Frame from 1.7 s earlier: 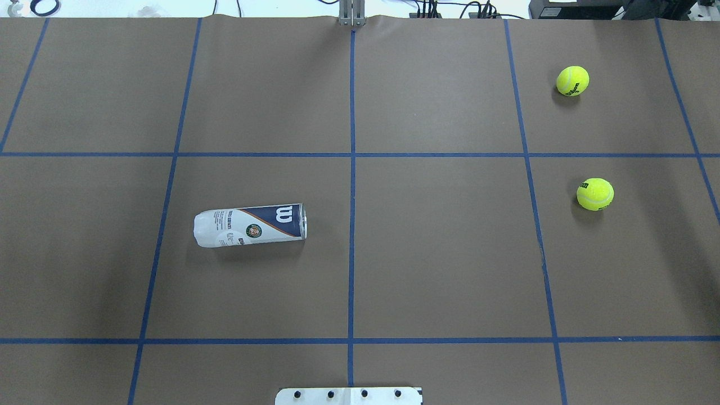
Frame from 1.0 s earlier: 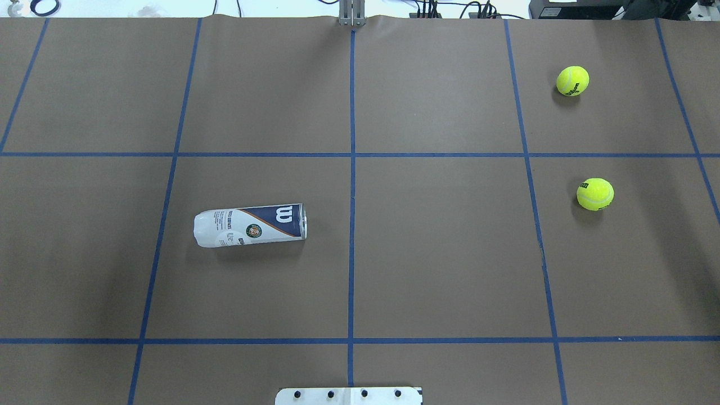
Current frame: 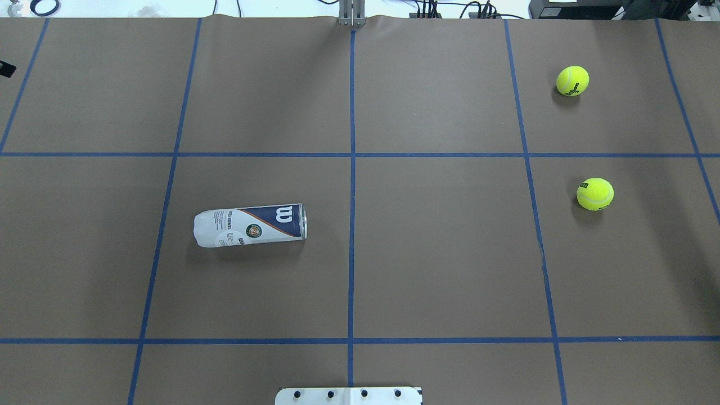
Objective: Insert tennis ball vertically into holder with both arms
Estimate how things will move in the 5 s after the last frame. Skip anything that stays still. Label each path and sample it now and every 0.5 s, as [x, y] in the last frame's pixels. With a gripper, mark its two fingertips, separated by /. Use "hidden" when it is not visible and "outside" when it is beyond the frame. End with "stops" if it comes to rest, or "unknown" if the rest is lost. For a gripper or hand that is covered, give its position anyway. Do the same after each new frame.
robot's left gripper: outside/[9, 73] [94, 57]/[118, 94] [218, 98]/[234, 138] [282, 136]/[293, 177] [299, 168]/[304, 210] [302, 184]/[305, 226] [300, 188]/[303, 229] [300, 196]/[303, 236] [301, 196]/[304, 237] [301, 191]/[305, 232] [294, 190]/[300, 231]

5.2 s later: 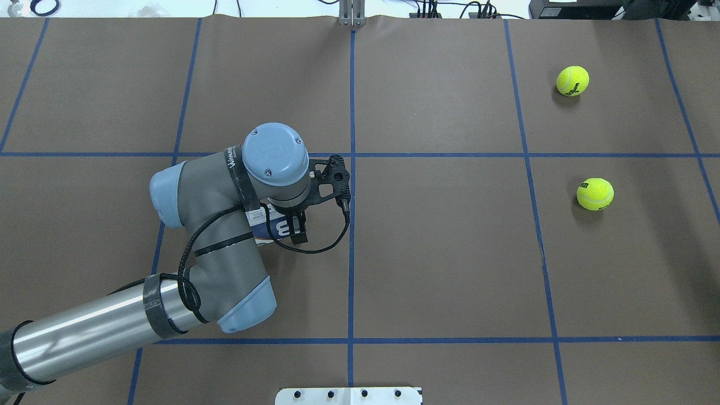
Wilson tennis ball can: [248, 232] [248, 232] [248, 232] [248, 232] [248, 232] [248, 229] [249, 209] [251, 189] [262, 162] [298, 126] [316, 120]
robot's left gripper: [292, 191]/[299, 231] [290, 192]/[297, 232] [290, 194]/[298, 234] [291, 195]/[300, 235] [292, 195]/[302, 235] [292, 196]/[301, 235] [292, 199]/[300, 232] [298, 178]/[307, 212] [295, 107]/[314, 146] [299, 56]/[332, 85] [294, 70]/[326, 92]

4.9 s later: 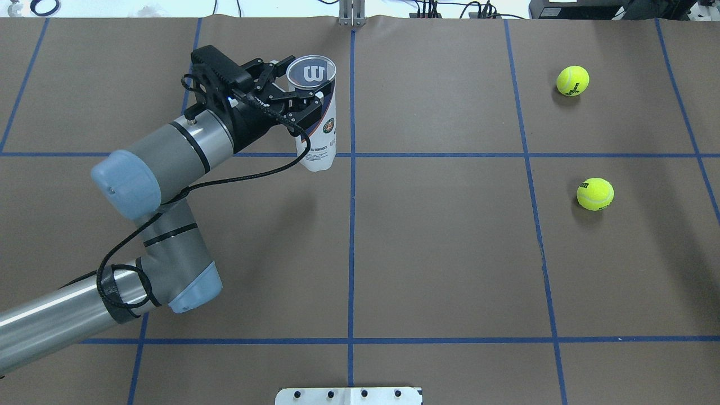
Wilson tennis ball can: [315, 116] [319, 135] [322, 149] [322, 150] [322, 152] [324, 155] [325, 159] [322, 165] stops
robot's left gripper: [296, 63]/[328, 86] [298, 96]/[328, 118] [301, 106]/[330, 129] [301, 109]/[330, 132] [304, 110]/[333, 135] [308, 116]/[336, 141] [310, 119]/[338, 144] [306, 119]/[338, 147] [306, 114]/[341, 146] [297, 89]/[336, 124] [250, 64]/[292, 94]

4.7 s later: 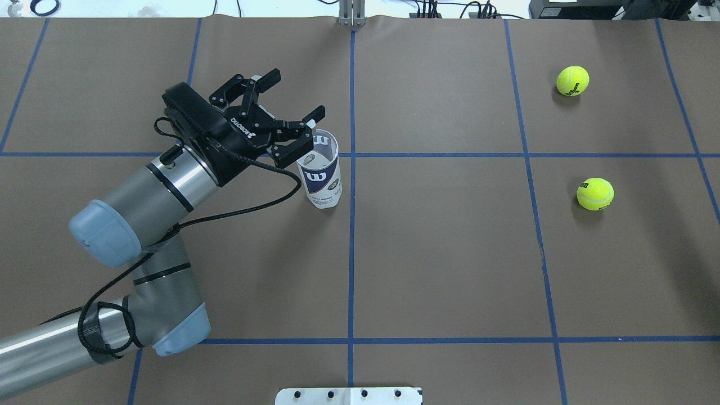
yellow tennis ball: [595, 194] [595, 194] [595, 194] [595, 194] [595, 194] [595, 194] [595, 194] [595, 194] [587, 174] [577, 151] [566, 126]
robot's left gripper: [280, 74]/[322, 107] [218, 61]/[258, 88] [177, 81]/[211, 103] [170, 88]/[203, 110] [170, 90]/[203, 112] [170, 92]/[202, 113] [170, 92]/[202, 113] [169, 92]/[202, 114] [169, 92]/[202, 114] [172, 96]/[204, 117] [200, 123]/[231, 144]
robot's right gripper: outside outside [687, 112]/outside [602, 147]/[642, 147] [578, 172]/[617, 168] [580, 178]/[619, 172] [576, 190]/[614, 183] [575, 196]/[611, 189] [575, 195]/[601, 190] [567, 168]/[593, 163] [550, 125]/[576, 120]

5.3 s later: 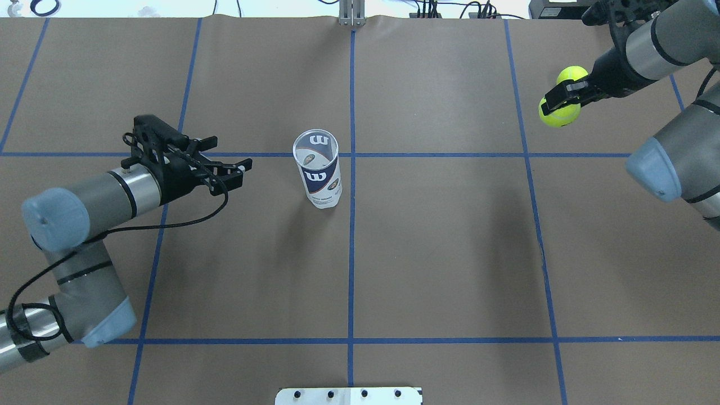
yellow tennis ball: [559, 108] [551, 90] [536, 72] [528, 70] [522, 71] [518, 71] [515, 72] [512, 71] [502, 70] [484, 69] [449, 63]
robot's left gripper: [224, 151]/[256, 172] [254, 193]/[285, 216] [287, 198]/[319, 224] [292, 195]/[324, 221] [297, 185]/[329, 211] [297, 178]/[330, 203] [305, 172]/[338, 197] [302, 163]/[335, 187] [305, 161]/[338, 185] [311, 162]/[344, 185] [315, 162]/[344, 183]
robot's right gripper: [542, 107]/[570, 101] [531, 85]/[560, 79] [520, 73]/[549, 68] [512, 71]/[542, 66] [506, 73]/[536, 68] [501, 72]/[531, 67] [499, 73]/[529, 68] [496, 72]/[526, 68] [486, 71]/[516, 67] [469, 70]/[500, 67] [432, 64]/[464, 62]

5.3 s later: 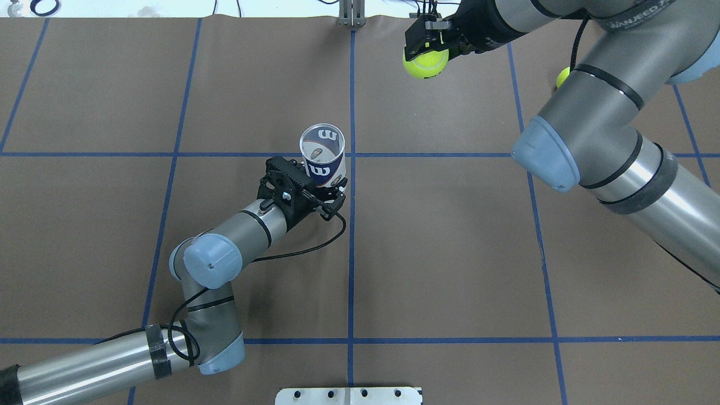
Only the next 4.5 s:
yellow tennis ball: [425, 58] [359, 89] [332, 117] [321, 121] [318, 120] [325, 142] [326, 151] [328, 180] stops
robot's right gripper: [401, 55]/[435, 55] [336, 84]/[372, 83] [314, 117]/[349, 113] [302, 122]/[338, 118] [302, 122]/[337, 117] [297, 121]/[347, 115] [295, 120]/[346, 114] [293, 119]/[345, 113] [318, 103]/[361, 98] [406, 54]/[446, 50]

